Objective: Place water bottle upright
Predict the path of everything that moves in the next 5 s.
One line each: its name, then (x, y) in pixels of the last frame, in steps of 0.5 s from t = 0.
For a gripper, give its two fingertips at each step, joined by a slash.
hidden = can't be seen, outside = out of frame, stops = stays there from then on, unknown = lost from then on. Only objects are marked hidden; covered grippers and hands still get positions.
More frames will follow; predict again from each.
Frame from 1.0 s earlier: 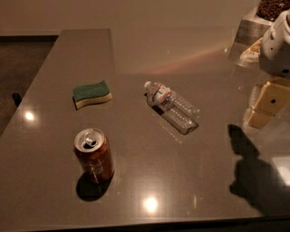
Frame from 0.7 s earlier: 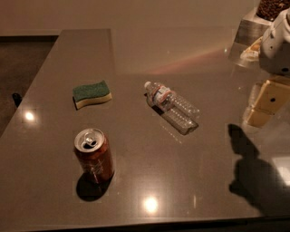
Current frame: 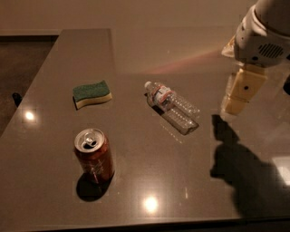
clear plastic water bottle: (173, 104) (173, 104) (173, 104) (173, 104) (173, 104) (173, 104) (173, 102) (173, 95) (172, 82) (163, 73) (155, 65)
robot gripper: (226, 117)/(232, 82) (198, 105)/(207, 75) (174, 104)/(188, 78) (156, 106)/(173, 82) (151, 109)/(170, 85) (149, 112)/(168, 89) (155, 109)/(168, 92) (159, 101)/(168, 88) (159, 87)/(166, 74) (150, 78)/(157, 63) (141, 71)/(149, 53)

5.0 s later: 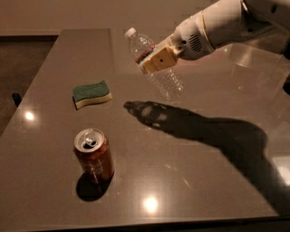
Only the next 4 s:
clear plastic water bottle: (155, 65) (149, 59) (145, 57) (147, 59) (150, 61) (151, 63) (153, 67) (155, 70) (155, 72)
robot gripper: (141, 71)/(149, 53) (136, 65)/(145, 46) (134, 61)/(143, 43) (136, 63)/(148, 45) (139, 65)/(153, 48) (141, 67)/(156, 50) (143, 69)/(158, 53) (145, 72)/(160, 56) (145, 76)/(160, 57)

